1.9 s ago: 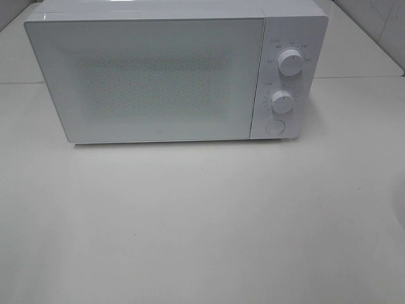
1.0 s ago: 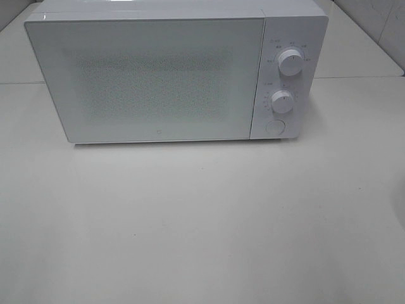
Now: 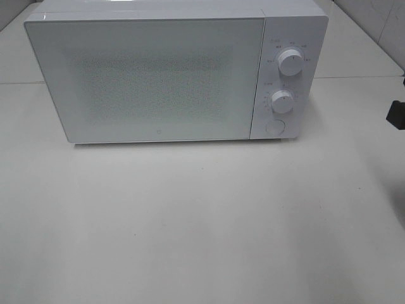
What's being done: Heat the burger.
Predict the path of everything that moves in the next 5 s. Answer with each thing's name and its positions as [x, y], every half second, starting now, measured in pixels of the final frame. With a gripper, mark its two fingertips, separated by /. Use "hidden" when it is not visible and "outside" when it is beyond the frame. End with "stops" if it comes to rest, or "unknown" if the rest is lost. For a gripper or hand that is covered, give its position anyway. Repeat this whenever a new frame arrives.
black robot gripper: [389, 116]/[390, 120] [373, 120]/[374, 123] [358, 123]/[359, 127] [333, 132]/[335, 136] [305, 136]/[306, 140] [305, 139]/[306, 143] [280, 133]/[282, 137] [276, 130]/[278, 133] [275, 127]/[276, 131] stops

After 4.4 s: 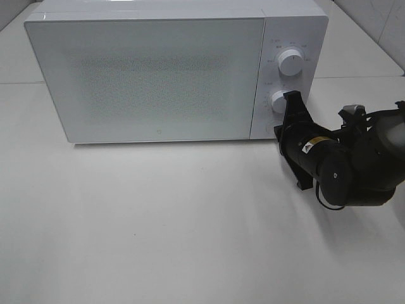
white microwave door: [152, 80] [152, 80] [152, 80] [152, 80] [152, 80] [152, 80] [152, 80] [144, 93] [123, 123] [90, 139] [90, 140]

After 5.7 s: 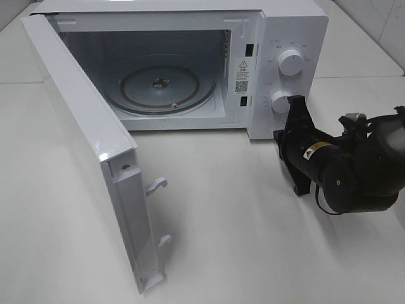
black robot gripper: [275, 132]/[276, 136] [279, 136]/[278, 142] [284, 141]/[280, 149] [315, 184]/[336, 209] [338, 184]/[342, 219] [378, 159]/[381, 193] [391, 165]/[397, 201] [395, 178]/[403, 214] outside outside outside

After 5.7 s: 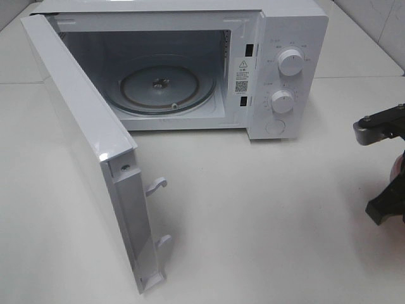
pink plate: [404, 177] [387, 203] [344, 203] [285, 187] [235, 172] [199, 158] [185, 148] [177, 139] [175, 131] [167, 115] [163, 111]
burger: hidden [383, 181] [342, 172] [272, 157] [215, 143] [180, 131] [166, 122] [158, 115] [156, 109] [149, 94] [144, 91]
black robot gripper: outside [389, 228]/[384, 241] [362, 217]/[357, 230] [316, 198]/[312, 211] [274, 179]/[269, 192] [234, 162]/[231, 175] [220, 151]/[217, 163] [212, 142]/[209, 154] [210, 134]/[207, 146] [200, 117]/[197, 128] [194, 112]/[191, 124]

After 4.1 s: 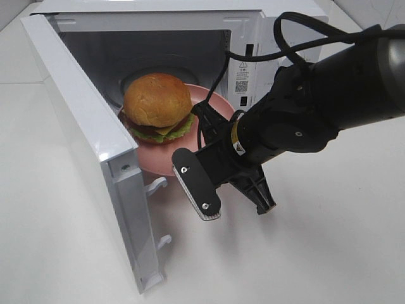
pink plate: [177, 130] [165, 111] [162, 111] [156, 103] [151, 95] [151, 91] [155, 88] [158, 86] [156, 86] stops
burger: [158, 108] [147, 90] [143, 91] [138, 82] [133, 73] [135, 68] [141, 64] [145, 62] [143, 62] stops
black robot gripper: [211, 132]/[208, 144] [197, 113]/[195, 124] [193, 112]/[190, 123] [184, 104]/[182, 115] [176, 96]/[174, 106] [173, 91]/[171, 101] [175, 87]/[173, 98] [177, 86]/[175, 96] [175, 86]/[173, 96] [172, 85]/[170, 95] [172, 83]/[170, 97]

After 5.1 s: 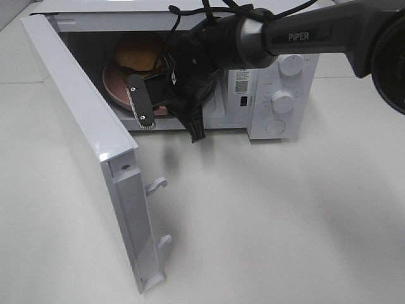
black robot gripper: [171, 83]/[170, 97] [170, 76]/[170, 112] [167, 77]/[168, 120] [171, 74]/[173, 123] [192, 78]/[193, 130] [215, 84]/[216, 140] [261, 101]/[258, 165] [323, 148]/[313, 216] [368, 141]/[359, 165] outside outside

